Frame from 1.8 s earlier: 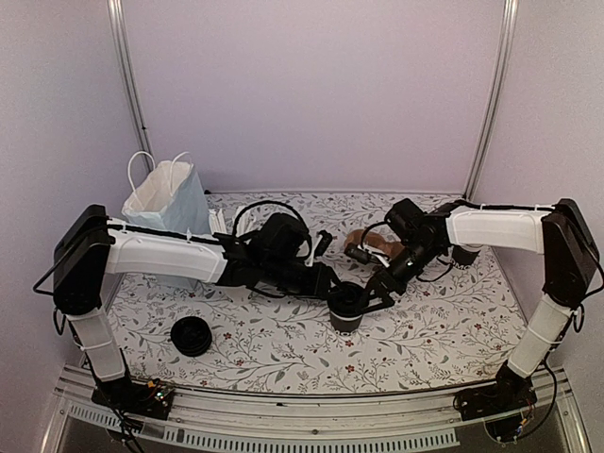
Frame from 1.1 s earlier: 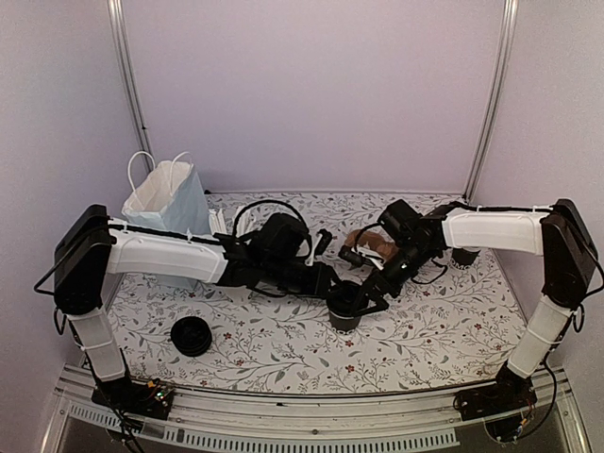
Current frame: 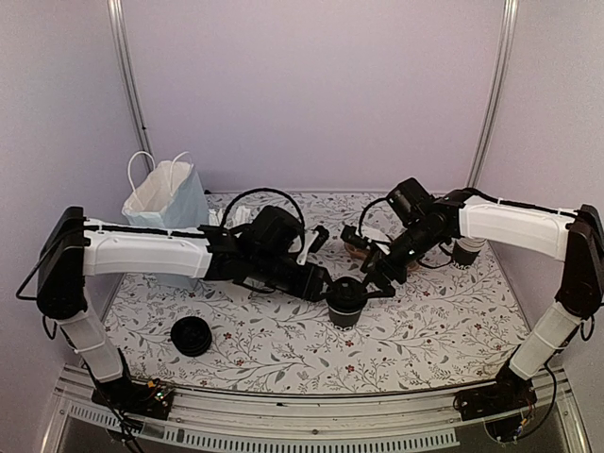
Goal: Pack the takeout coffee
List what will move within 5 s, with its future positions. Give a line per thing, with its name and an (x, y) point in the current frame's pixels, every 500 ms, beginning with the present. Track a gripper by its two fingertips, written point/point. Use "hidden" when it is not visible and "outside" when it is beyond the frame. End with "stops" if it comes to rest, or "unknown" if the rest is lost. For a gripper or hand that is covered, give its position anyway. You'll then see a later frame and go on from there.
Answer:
black lidded coffee cup: (345, 303) (345, 303) (347, 302) (353, 299) (360, 295) (363, 293) (368, 290) (372, 288) (373, 290) stops
robot's left gripper: (319, 288)/(336, 293) (319, 302)/(335, 304) (317, 300)/(331, 300) (316, 302)/(328, 302) (326, 294)/(338, 293) (330, 299)/(341, 298) (337, 290)/(349, 288) (340, 290)/(353, 289) (350, 294)/(360, 292) (354, 294)/(365, 292) (355, 295)/(366, 294)
robot's right gripper: (358, 296)/(363, 271) (355, 291)/(353, 259) (362, 308)/(359, 280) (372, 285)/(373, 265) (373, 276)/(378, 270) (373, 279)/(376, 276) (375, 277)/(376, 277) (382, 271)/(383, 271) (385, 269)/(386, 269) (386, 273)/(387, 273) (385, 274)/(387, 274)

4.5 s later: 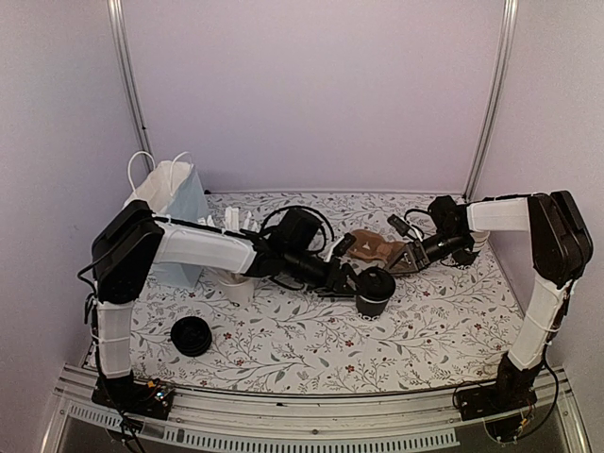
black lidded coffee cup: (374, 293) (374, 293) (374, 294) (362, 296) (341, 300) (343, 301) (346, 301) (349, 306) stops
robot's left gripper: (354, 294)/(365, 292) (355, 295)/(365, 295) (354, 297)/(363, 297) (345, 284)/(360, 288) (349, 269)/(364, 274) (341, 240)/(357, 248) (300, 212)/(320, 220) (257, 203)/(279, 206) (234, 219)/(256, 224) (236, 265)/(247, 274) (238, 276)/(247, 287)
robot's right gripper: (386, 273)/(387, 273) (385, 274)/(387, 275) (385, 275)/(386, 276) (387, 275)/(390, 277) (389, 266)/(394, 264) (378, 278)/(380, 258) (360, 296)/(359, 262) (353, 312)/(349, 277) (351, 311)/(348, 284) stops

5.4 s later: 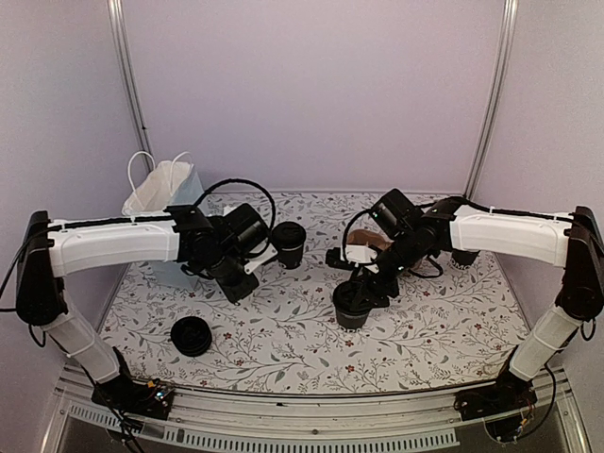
black lidded coffee cup: (352, 306) (352, 306) (352, 306) (351, 306) (352, 306) (355, 307) (359, 305) (382, 297) (427, 287) (446, 287) (446, 288)
white cup of wrapped straws: (232, 257) (231, 257) (231, 257) (232, 251) (238, 223) (245, 201) stops
robot's left gripper: (241, 282)/(247, 291) (244, 275)/(247, 280) (236, 276)/(245, 285) (242, 281)/(242, 281) (252, 238)/(253, 238) (258, 222)/(260, 223) (254, 215)/(265, 224) (234, 164)/(251, 175) (154, 164)/(177, 167) (116, 186)/(138, 183) (142, 190)/(145, 190)
robot's right gripper: (352, 308)/(352, 283) (352, 308)/(352, 283) (352, 308)/(352, 283) (352, 309)/(352, 284) (353, 309)/(353, 284) (356, 308)/(356, 283) (356, 308)/(356, 283) (380, 295)/(383, 273) (431, 282)/(441, 264) (442, 283)/(454, 262) (439, 267)/(448, 245)

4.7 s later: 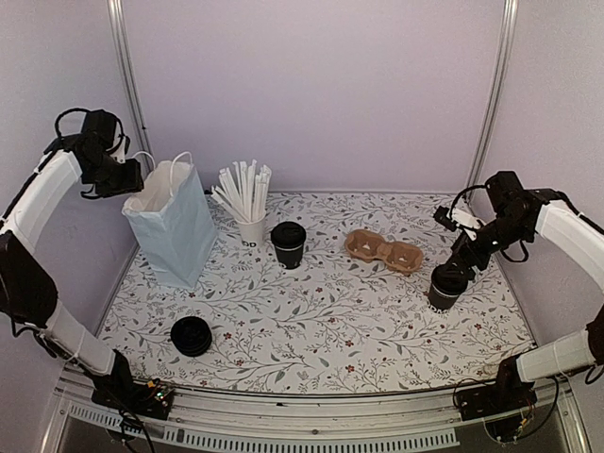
light blue paper bag: (172, 224) (174, 222) (160, 144) (223, 197) (286, 270) (302, 299) stops
brown cardboard cup carrier: (383, 251) (383, 251) (383, 251) (383, 251) (383, 251) (383, 251) (383, 251) (384, 251) (384, 250) (388, 209) (377, 175)
robot's left gripper: (124, 190)/(142, 187) (145, 189)/(145, 189) (116, 120)/(116, 120) (204, 144)/(204, 144) (274, 223)/(274, 223) (301, 243)/(303, 247) (296, 231)/(299, 239) (294, 233)/(297, 240) (291, 233)/(294, 241) (272, 215)/(277, 224) (250, 208)/(256, 217)
robot's right gripper: (442, 273)/(454, 250) (434, 267)/(442, 246) (420, 248)/(427, 231) (416, 240)/(424, 224) (404, 240)/(410, 226) (389, 255)/(395, 242) (388, 253)/(393, 242) (386, 255)/(390, 244) (385, 255)/(389, 247) (388, 228)/(391, 220) (383, 184)/(382, 172)

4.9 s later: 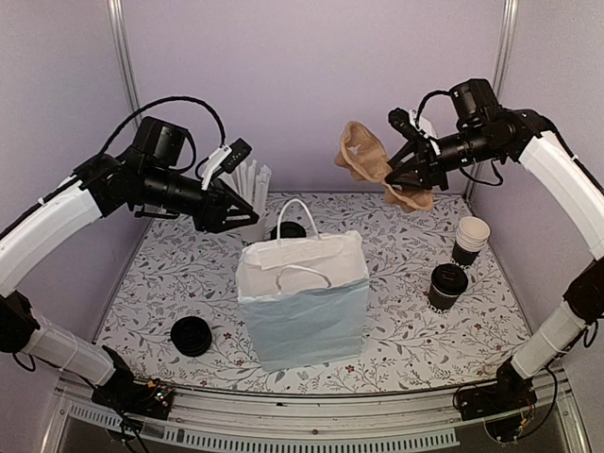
light blue paper bag: (304, 299) (304, 299) (304, 299) (304, 301) (305, 302) (309, 302) (319, 302) (330, 302) (331, 300) stops
brown cardboard cup carrier: (382, 169) (342, 221) (300, 226) (294, 250) (297, 267) (298, 276) hidden hidden hidden hidden hidden
robot's left gripper: (251, 211)/(257, 219) (251, 212)/(258, 219) (254, 220)/(260, 226) (254, 225)/(259, 232) (242, 219)/(248, 226) (232, 216)/(239, 222) (232, 218)/(238, 224) (231, 219)/(238, 225) (231, 223)/(237, 229) (233, 226)/(239, 231) (241, 228)/(246, 233)
robot's right gripper: (387, 180)/(387, 169) (358, 242)/(350, 226) (311, 239)/(304, 223) (300, 257)/(292, 244) (306, 278)/(300, 266) (310, 288)/(307, 276) (335, 307)/(332, 295) (340, 320)/(338, 307) (344, 337)/(341, 322) (330, 325)/(326, 298) (322, 305)/(316, 274)

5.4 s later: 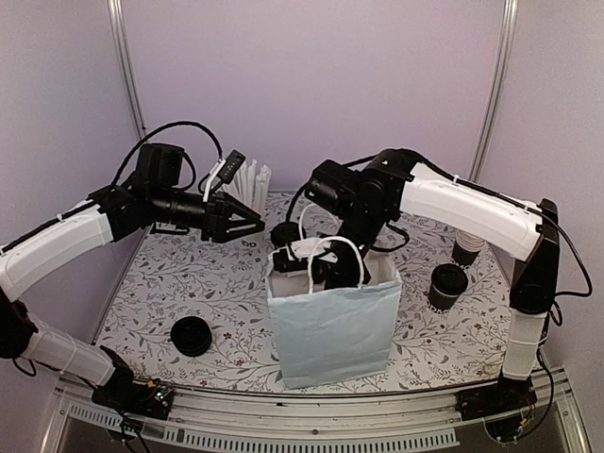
light blue paper bag: (333, 317) (332, 315) (333, 315) (298, 280) (309, 300) (313, 311) (303, 290) (289, 256) (286, 257) (290, 255) (277, 242)
brown cardboard cup carrier: hidden hidden hidden (302, 281) (309, 294) (311, 299) hidden hidden hidden hidden hidden
robot's left gripper: (260, 219)/(264, 227) (286, 235)/(289, 245) (312, 235)/(312, 235) (291, 211)/(291, 211) (307, 268)/(307, 268) (302, 295)/(303, 296) (288, 226)/(288, 226) (269, 210)/(269, 210) (263, 196)/(269, 194) (265, 170)/(265, 170) (255, 129)/(255, 129)
robot's right gripper: (326, 314)/(317, 284) (326, 315)/(314, 285) (329, 302)/(315, 268) (340, 210)/(332, 162) (362, 214)/(362, 174) (367, 222)/(368, 183) (369, 214)/(366, 174) (352, 248)/(340, 207) (311, 254)/(305, 228) (297, 215)/(297, 213) (293, 163)/(293, 161)

